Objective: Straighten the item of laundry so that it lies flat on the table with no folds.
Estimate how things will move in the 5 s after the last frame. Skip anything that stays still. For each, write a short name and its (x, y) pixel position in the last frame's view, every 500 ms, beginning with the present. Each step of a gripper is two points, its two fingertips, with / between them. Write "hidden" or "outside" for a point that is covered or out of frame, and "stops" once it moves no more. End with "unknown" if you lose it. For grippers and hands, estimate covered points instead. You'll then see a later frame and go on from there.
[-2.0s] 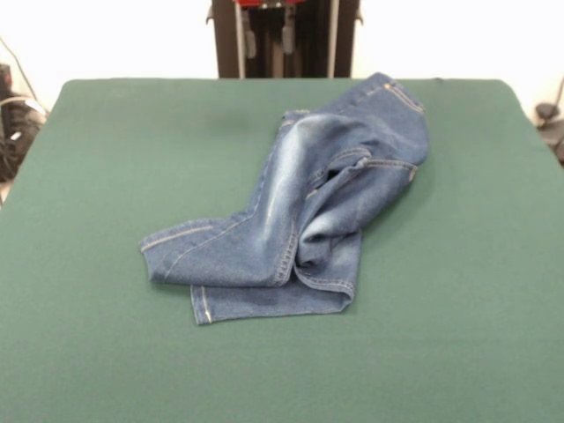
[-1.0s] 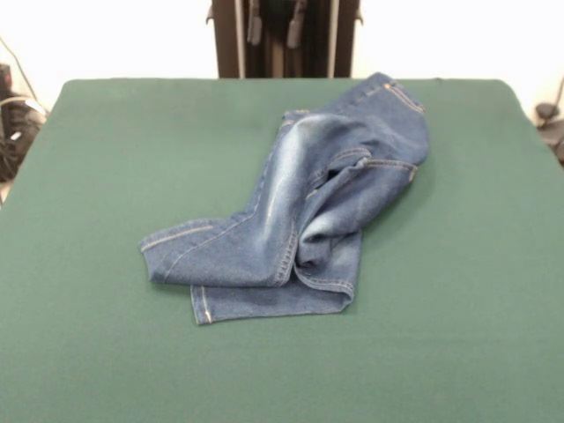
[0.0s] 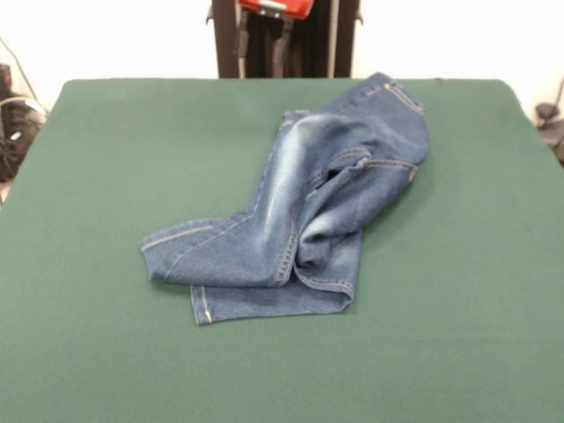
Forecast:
gripper: (279, 68)/(251, 62) (298, 77)/(271, 69) (333, 76)/(306, 69) (361, 74)/(334, 67) (365, 73)/(338, 65) (364, 79)/(338, 71) (370, 92)/(344, 86) (385, 99)/(359, 95) (381, 104)/(369, 103) (376, 104)/(376, 104) (379, 99)/(379, 99)

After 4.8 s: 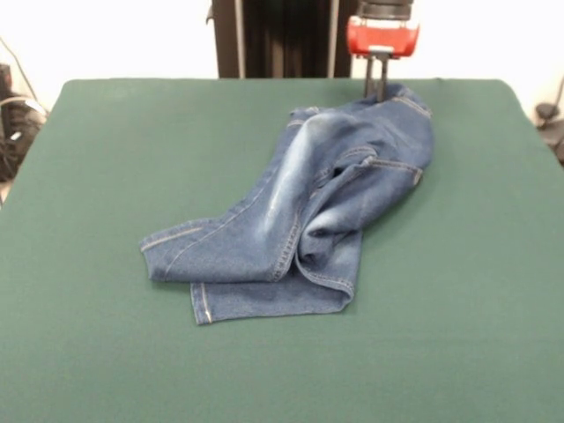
blue denim jeans: (304, 210) (302, 208) (299, 207) (294, 207) (288, 205) (283, 202) (280, 200) (266, 197) (256, 195) (250, 193) (245, 190)
gripper: (378, 102)/(378, 102) (368, 94)/(368, 94) (354, 95)/(354, 95) (346, 101)/(346, 101) (313, 89)/(313, 89) (290, 82)/(290, 82) (269, 82)/(269, 82) (234, 82)/(234, 82) (198, 83)/(198, 83) (193, 88)/(193, 88) (180, 87)/(180, 87)

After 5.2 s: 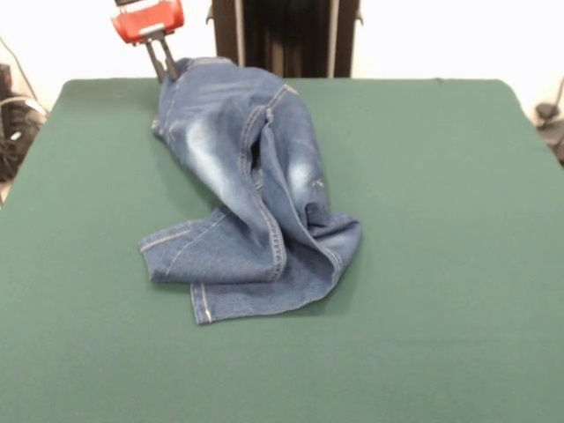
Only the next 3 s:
gripper: (179, 82)/(179, 82) (182, 79)/(182, 79) (195, 75)/(171, 85) (197, 77)/(173, 87) (211, 78)/(188, 88) (218, 94)/(193, 102) (207, 111)/(180, 118)

